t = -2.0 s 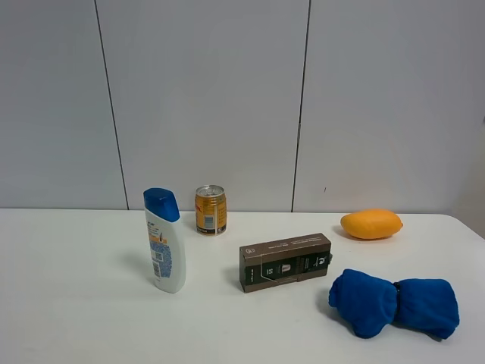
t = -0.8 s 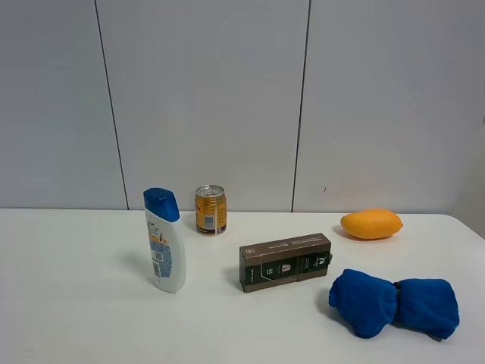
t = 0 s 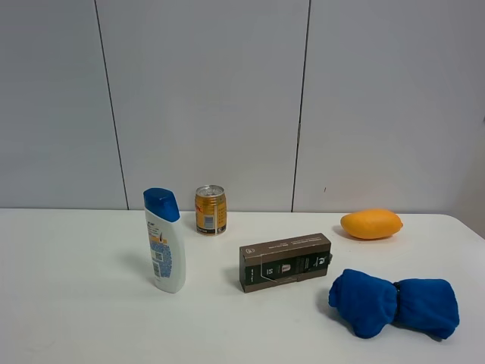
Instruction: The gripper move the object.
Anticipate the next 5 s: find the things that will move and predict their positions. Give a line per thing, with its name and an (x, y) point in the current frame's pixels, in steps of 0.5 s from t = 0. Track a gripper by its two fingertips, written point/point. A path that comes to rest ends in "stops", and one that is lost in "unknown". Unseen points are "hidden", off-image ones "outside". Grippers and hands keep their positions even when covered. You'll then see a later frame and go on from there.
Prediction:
black robot gripper: outside outside outside (109, 154)/(102, 149) (159, 176)/(148, 168) (174, 191)/(160, 180) (184, 209)/(168, 196) (188, 225)/(171, 210) (193, 236)/(174, 219) (203, 239)/(181, 223) (201, 242)/(183, 227)

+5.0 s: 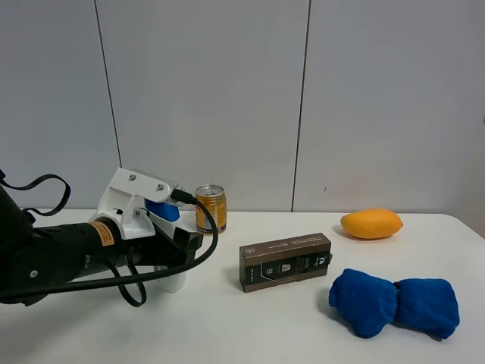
white shampoo bottle with blue cap: (165, 240) (164, 226) (162, 211) (169, 185) (209, 114) (250, 119) (266, 157) (271, 190) (275, 200) stops
black robot gripper: (201, 242)/(183, 227) (198, 226)/(181, 214) (194, 210)/(179, 200) (200, 184)/(185, 175) (239, 112)/(226, 105) (281, 122)/(267, 115) (296, 160)/(280, 152) (300, 197)/(285, 188) (304, 208)/(290, 198) (306, 207)/(292, 197) (307, 206)/(291, 195)

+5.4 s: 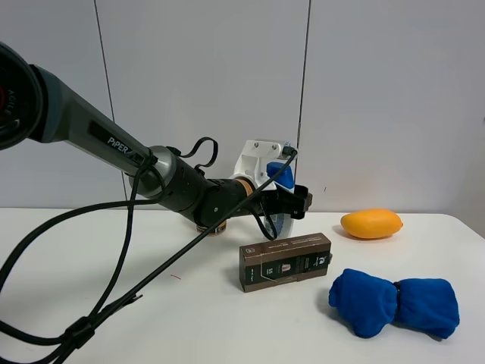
black robot gripper: (308, 205)/(291, 193) (311, 145)/(299, 132) (295, 104)/(293, 80) (209, 85)/(165, 71) (106, 89)/(37, 80) outside outside outside outside outside outside

